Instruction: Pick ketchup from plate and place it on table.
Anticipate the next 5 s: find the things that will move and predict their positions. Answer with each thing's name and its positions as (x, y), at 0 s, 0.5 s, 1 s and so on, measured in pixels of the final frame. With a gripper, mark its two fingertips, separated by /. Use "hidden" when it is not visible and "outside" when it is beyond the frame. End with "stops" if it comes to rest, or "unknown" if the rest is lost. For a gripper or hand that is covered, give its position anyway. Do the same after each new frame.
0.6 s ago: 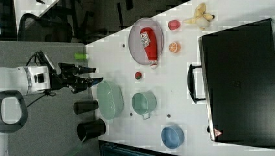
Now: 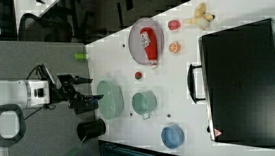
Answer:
red ketchup bottle: (150, 46) (150, 46) (150, 46) (150, 46) (150, 46) (150, 43) (150, 41) (146, 42) (135, 52) (124, 61) (134, 73)
black two-finger robot gripper: (103, 96)/(92, 81) (116, 85)/(107, 74) (129, 73)/(121, 67) (142, 62)/(135, 61) (153, 56)/(147, 55) (154, 51)/(149, 49) (155, 45)/(150, 44) (152, 44)/(148, 44) (141, 55)/(137, 55) (130, 66)/(126, 66) (140, 79)/(136, 78)

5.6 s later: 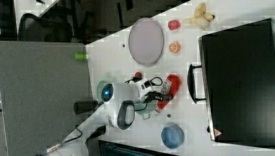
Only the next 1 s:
black two-finger robot gripper: (173, 98)/(169, 94) (159, 93)/(152, 87) (146, 88)/(134, 80)

